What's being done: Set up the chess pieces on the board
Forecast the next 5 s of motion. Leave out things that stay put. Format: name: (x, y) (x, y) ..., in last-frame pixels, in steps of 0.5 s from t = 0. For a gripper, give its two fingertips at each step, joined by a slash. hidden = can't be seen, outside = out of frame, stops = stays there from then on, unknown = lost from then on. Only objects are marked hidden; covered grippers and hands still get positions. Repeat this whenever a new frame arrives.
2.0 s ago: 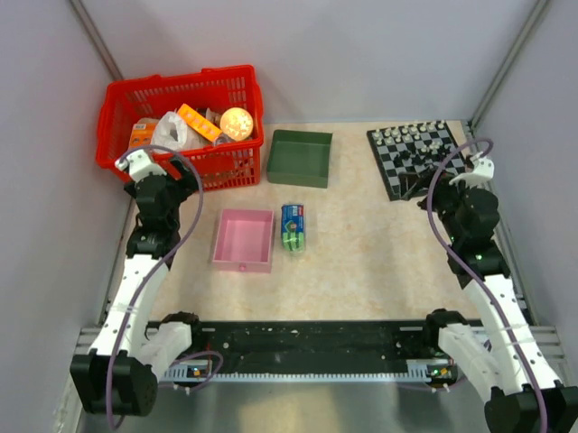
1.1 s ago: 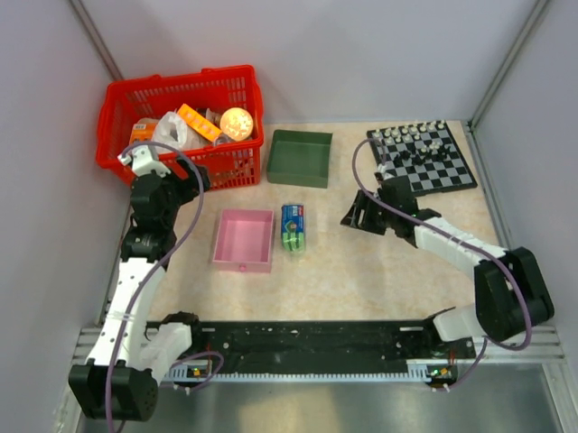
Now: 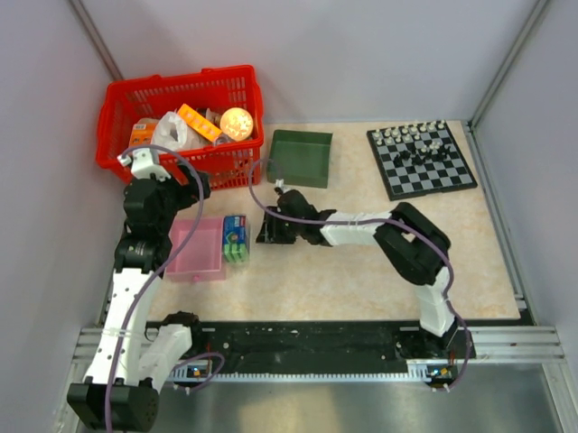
chessboard: (422, 160) (422, 160) (422, 160) (422, 160) (422, 160) (422, 160) (420, 161) (418, 162) (416, 164) (409, 173) (396, 192)
white pawn: (424, 149) hidden (424, 149) (424, 149) (424, 149) (424, 149) (423, 150) (421, 152) (419, 154) (413, 164) (403, 182)
white pawn: (433, 145) (433, 145) hidden (433, 145) (433, 145) (433, 145) (433, 146) (431, 148) (430, 151) (424, 161) (414, 180)
white pawn: (439, 144) (439, 144) hidden (439, 144) (439, 144) (439, 144) (438, 146) (437, 149) (435, 151) (430, 162) (419, 181)
robot's left gripper: (175, 185)/(205, 174) (231, 171)/(261, 169) (312, 151)/(336, 151) (356, 161)/(375, 162) (366, 172)/(381, 172) (369, 177)/(382, 175) (372, 178)/(383, 176) (373, 181)/(382, 178) (371, 180)/(381, 178) (363, 185)/(369, 183) (351, 199)/(357, 198)
robot's right gripper: (258, 239)/(269, 239) (371, 153)/(392, 160) (447, 148)/(464, 161) (468, 162)/(476, 171) (471, 158)/(476, 164) (468, 160)/(472, 164) (465, 160)/(468, 163) (462, 163)/(465, 166) (457, 172)/(460, 175) (451, 184)/(454, 187) (441, 205)/(444, 208)

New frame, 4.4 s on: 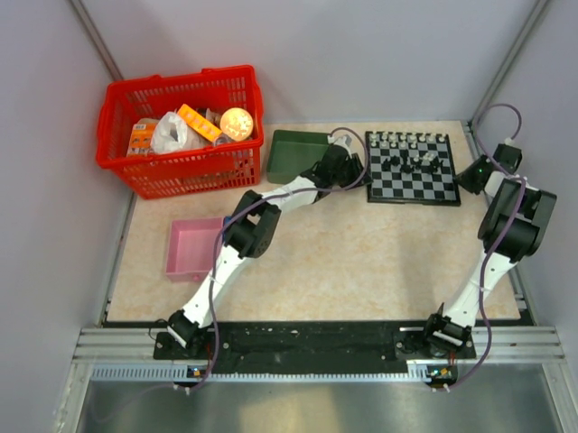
chessboard: (412, 168) (400, 187) (387, 205) (379, 220) (377, 224) (377, 224) (377, 224) (369, 227) (359, 232) (355, 237) (362, 242)
white pawn: (416, 159) (406, 177) (395, 196) (387, 210) (385, 213) (385, 213) (385, 213) (376, 217) (369, 222) (366, 226) (372, 231)
white pawn: (427, 156) (416, 175) (406, 194) (398, 208) (396, 211) (396, 211) (396, 211) (387, 215) (380, 221) (377, 226) (383, 231)
white pawn: (433, 157) (422, 176) (411, 195) (404, 210) (401, 213) (401, 213) (401, 213) (392, 217) (385, 223) (382, 228) (389, 233)
robot's left gripper: (366, 183)/(373, 181) (355, 193)/(361, 192) (338, 213)/(343, 212) (328, 232)/(333, 232) (322, 249)/(326, 249) (320, 228)/(332, 228) (321, 230)/(332, 229) (319, 236)/(325, 236) (299, 253)/(305, 252) (301, 247)/(308, 247) (311, 254)/(317, 254)
robot's right gripper: (453, 179)/(456, 182) (445, 198)/(448, 202) (430, 222)/(433, 225) (423, 237)/(427, 241) (415, 245)/(419, 248) (433, 225)/(439, 231) (425, 223)/(430, 229) (411, 224)/(417, 229) (397, 237)/(403, 241) (398, 241)/(404, 245) (407, 243)/(413, 248)

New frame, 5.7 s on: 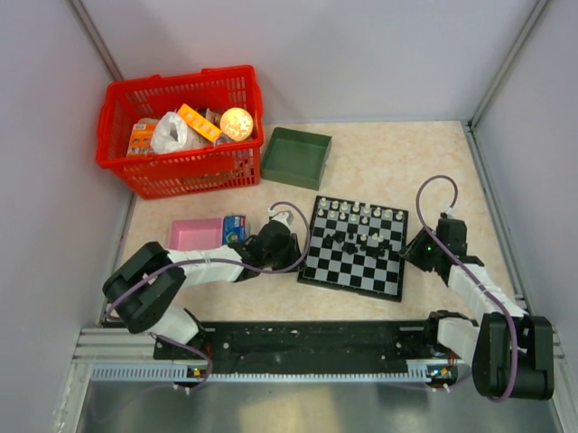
white pawn: (364, 237) (361, 238) (361, 238) (361, 238) (361, 238) (361, 238) (361, 238) (361, 238) (361, 238) (367, 231) (372, 226)
robot's left gripper: (300, 265)/(306, 265) (286, 236)/(309, 237) (259, 142)/(290, 133) (238, 170)/(266, 161) (241, 170)/(268, 162) (240, 170)/(267, 162) (239, 168)/(266, 160) stops
robot's right gripper: (399, 253)/(405, 257) (404, 224)/(411, 228) (384, 216)/(392, 218) (371, 227)/(379, 227) (378, 223)/(386, 223) (385, 213)/(393, 214) (363, 222)/(369, 222) (358, 231)/(364, 231) (361, 235)/(363, 235) (367, 228)/(369, 227) (372, 223)/(374, 223)

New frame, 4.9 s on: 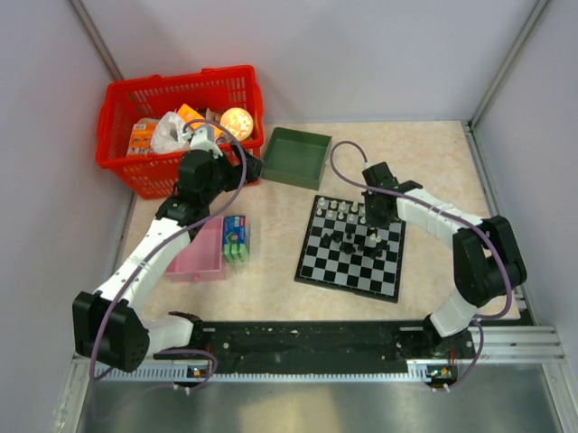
white pawn: (373, 236) (373, 236) (373, 236) (373, 236) (373, 236) (373, 236) (373, 236) (373, 236) (373, 235) (376, 231) (385, 225)
robot's right gripper: (372, 225)/(374, 225) (373, 222)/(375, 222) (371, 222)/(377, 222) (371, 213)/(379, 213) (369, 225)/(376, 224) (369, 230)/(374, 229) (370, 233)/(375, 233) (370, 234)/(375, 233) (371, 235)/(374, 235) (375, 226)/(377, 226) (386, 223)/(388, 223)

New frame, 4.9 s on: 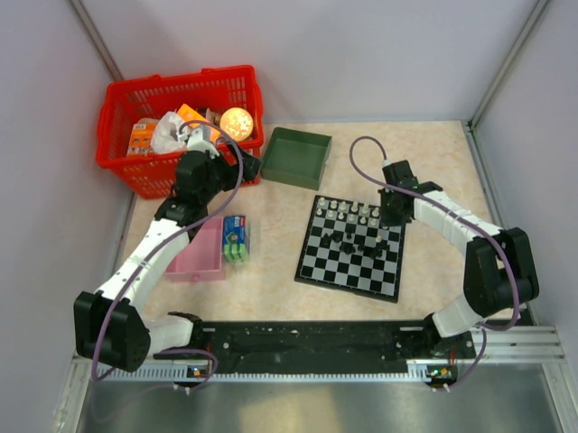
white pawn: (378, 239) (378, 239) (378, 239) (378, 239) (378, 239) (378, 239) (378, 239) (383, 235) (390, 229) (395, 225) (396, 226)
robot's right gripper: (386, 224)/(387, 224) (384, 224)/(386, 224) (384, 222)/(387, 222) (383, 220)/(391, 221) (376, 230)/(384, 230) (375, 237)/(381, 236) (379, 238)/(382, 237) (383, 235)/(385, 235) (393, 224)/(396, 224) stops

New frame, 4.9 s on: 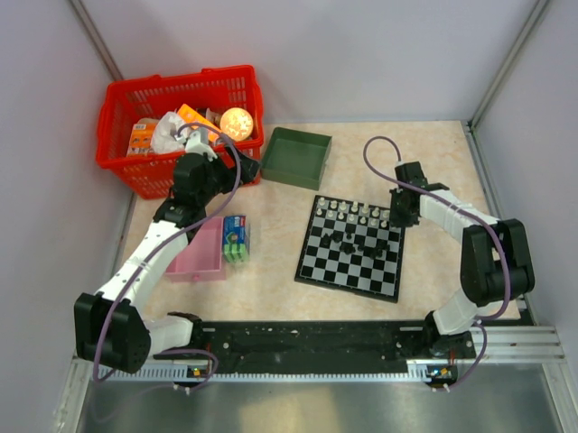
robot's left gripper: (234, 173)/(258, 163) (234, 173)/(258, 163) (234, 173)/(258, 163) (234, 173)/(258, 163) (234, 173)/(258, 163) (235, 160)/(259, 152) (232, 156)/(257, 149) (211, 156)/(240, 145) (212, 166)/(241, 156) (218, 167)/(246, 158) (217, 169)/(245, 159)
robot's right gripper: (394, 225)/(396, 225) (394, 225)/(397, 225) (394, 226)/(397, 226) (395, 226)/(399, 226) (394, 224)/(400, 224) (384, 203)/(406, 206) (364, 200)/(391, 207) (339, 211)/(365, 213) (347, 224)/(362, 224) (339, 228)/(353, 228) (319, 230)/(331, 229)

